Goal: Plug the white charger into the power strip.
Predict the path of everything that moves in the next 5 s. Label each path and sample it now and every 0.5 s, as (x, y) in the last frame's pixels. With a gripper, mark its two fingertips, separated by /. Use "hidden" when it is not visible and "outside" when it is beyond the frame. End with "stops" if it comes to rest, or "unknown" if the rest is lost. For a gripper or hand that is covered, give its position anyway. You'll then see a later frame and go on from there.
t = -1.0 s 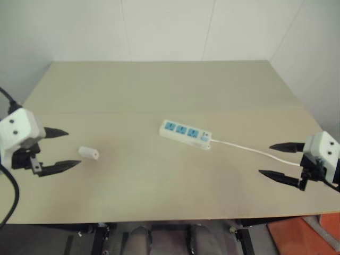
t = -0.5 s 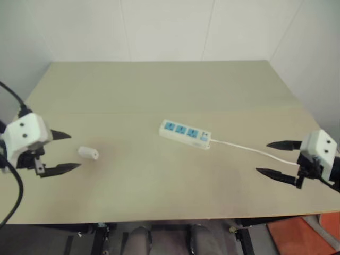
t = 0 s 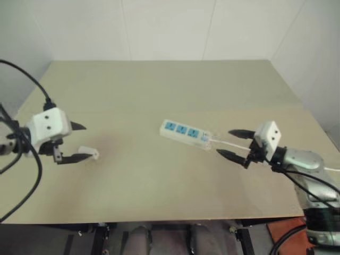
white power strip with blue sockets: (185, 134) (185, 134) (182, 134) (180, 134) (179, 135) (167, 157) (160, 171) (158, 170) stops
white charger: (89, 153) (89, 153) (84, 154) (82, 156) (82, 156) (82, 156) (82, 156) (82, 156) (82, 156) (82, 156) (89, 154)
left gripper: (87, 129)/(93, 155) (94, 130)/(100, 155) (94, 132)/(100, 157) (90, 132)/(97, 158) (91, 132)/(96, 159) (92, 132)/(98, 158) (84, 137)/(87, 163) (83, 142)/(79, 167) (86, 145)/(81, 166) (90, 149)/(84, 166) (95, 148)/(91, 161)
right gripper: (228, 132)/(216, 150) (208, 130)/(199, 146) (203, 130)/(194, 146) (199, 132)/(189, 147) (198, 134)/(189, 149) (188, 149)/(182, 170) (180, 160)/(177, 182) (178, 159)/(174, 181) stops

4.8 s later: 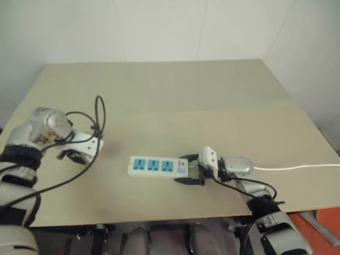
white charger: (84, 156) (96, 150) (128, 150) (164, 153) (170, 158) (168, 160) (166, 161) (165, 163) (166, 164) stops
left gripper: (91, 151)/(86, 164) (102, 145)/(99, 157) (133, 146)/(132, 156) (168, 148)/(170, 158) (174, 153)/(177, 163) (172, 155)/(175, 165) (170, 156)/(173, 167) (167, 158)/(170, 169) (162, 157)/(164, 172) (156, 156)/(157, 175) (151, 151)/(151, 175)

